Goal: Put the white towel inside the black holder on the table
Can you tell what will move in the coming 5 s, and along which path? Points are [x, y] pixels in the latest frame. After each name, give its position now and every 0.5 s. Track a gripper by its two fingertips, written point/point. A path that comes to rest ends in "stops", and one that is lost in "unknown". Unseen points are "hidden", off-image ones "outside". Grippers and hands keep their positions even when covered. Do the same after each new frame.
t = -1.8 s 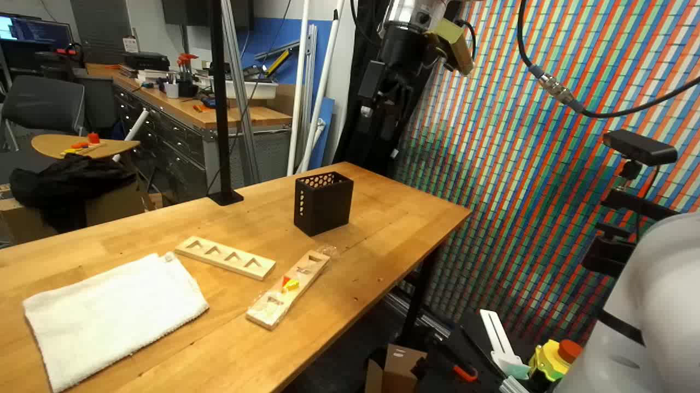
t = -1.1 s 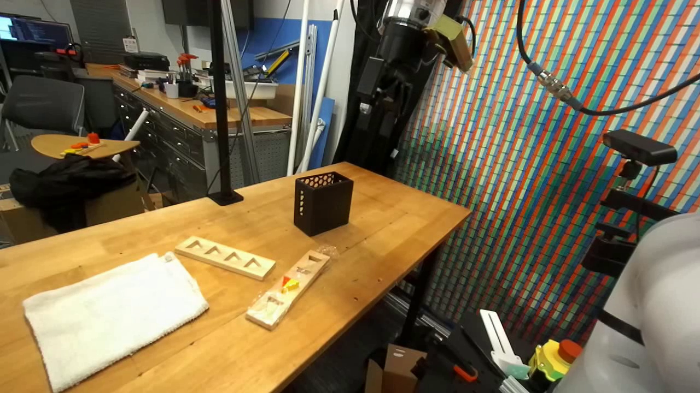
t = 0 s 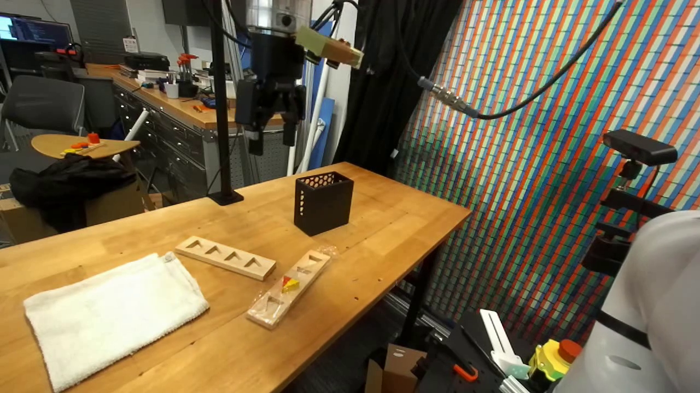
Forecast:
white towel: [113, 314] [113, 314] [113, 314] [113, 314] [112, 314] [110, 313] [112, 309] [122, 291] [147, 244] [195, 185] [256, 149]
gripper: [291, 145]/[261, 154] [222, 154]/[184, 168] [183, 194]/[142, 216] [165, 236]/[126, 266] [150, 273]/[111, 307] [143, 287]/[106, 318] [130, 296]/[116, 308] [128, 291]/[128, 291] [137, 243]/[136, 243] [195, 179]/[195, 179] [265, 141]/[265, 141]

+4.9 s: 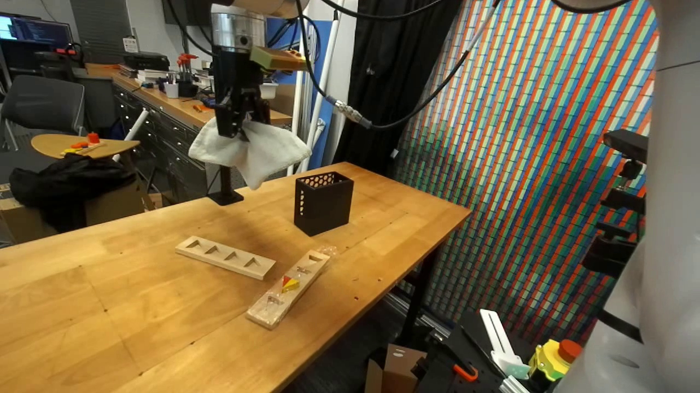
white towel: [249, 150] [273, 148] [296, 147] [317, 147] [315, 166] [316, 177] stops
gripper: [250, 148]/[249, 148] [295, 133]/[295, 133] [314, 136]/[314, 136] [314, 147]/[314, 147] [312, 169]/[312, 169] [311, 185]/[311, 184] [312, 194]/[312, 194] [313, 195]/[313, 195] [320, 187]/[313, 186] [328, 172]/[312, 169] [334, 156]/[321, 155]

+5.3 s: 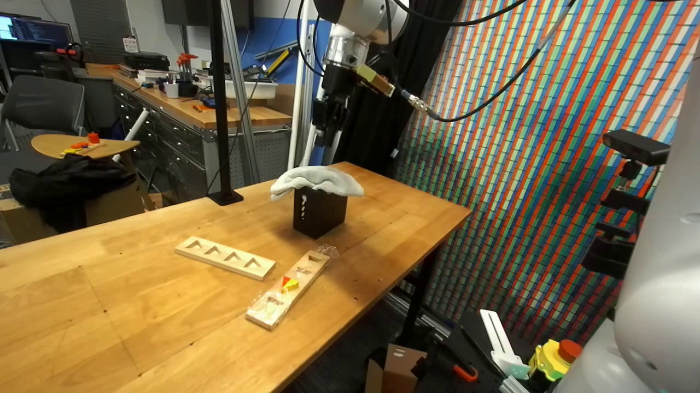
gripper: [328, 147]/[320, 147] [316, 150]/[316, 150] [318, 164]/[318, 164] [317, 181]/[317, 181] [313, 205]/[313, 205] [310, 210]/[310, 210] [318, 188]/[318, 188] [331, 162]/[331, 162] [335, 173]/[334, 173] [336, 180]/[336, 180] [332, 183]/[332, 183]

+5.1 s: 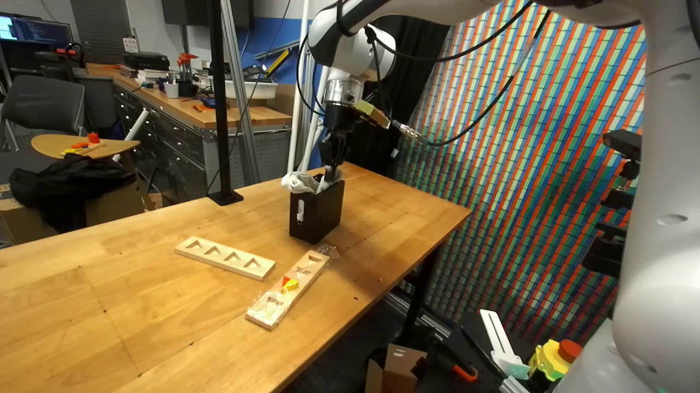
gripper: [331, 182]/[330, 182] [325, 182]/[325, 182] [320, 191]/[320, 191] [311, 203]/[310, 203] [308, 205]/[308, 205] [313, 183]/[313, 183] [307, 157]/[307, 157] [290, 157]/[290, 157] [278, 165]/[278, 165] [276, 174]/[276, 174] [274, 188]/[274, 188]

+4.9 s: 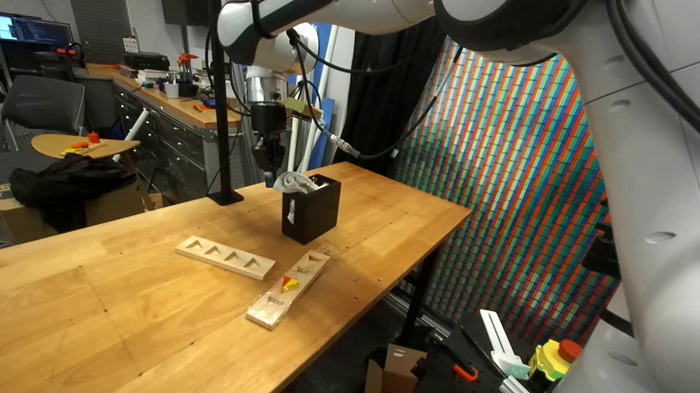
white towel: [302, 195] [309, 195] [316, 194] [317, 195] [319, 195] [322, 195] [322, 196] [321, 198] [321, 203] stops
gripper: [273, 187]/[273, 187] [282, 190]/[282, 190] [298, 187]/[298, 187] [306, 182]/[305, 182] [315, 182]/[315, 182] [326, 181]/[326, 181] [323, 185]/[323, 185] [326, 188]/[325, 188] [322, 202]/[322, 202] [321, 213]/[321, 213] [320, 210]/[319, 210]

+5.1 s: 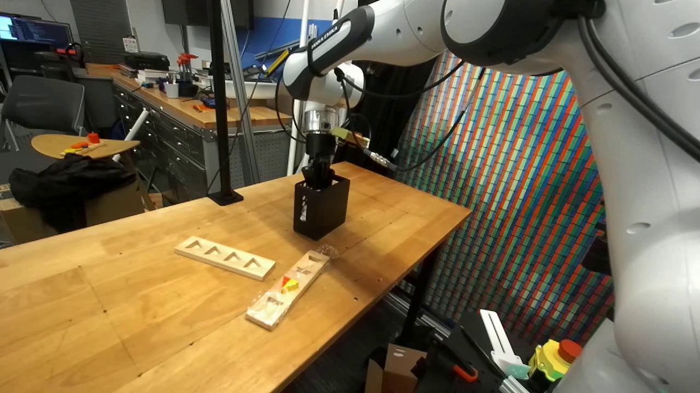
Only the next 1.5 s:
gripper: [320, 205]/[320, 205] [320, 171]/[320, 171] [318, 145]/[318, 145] [319, 134]/[313, 133]

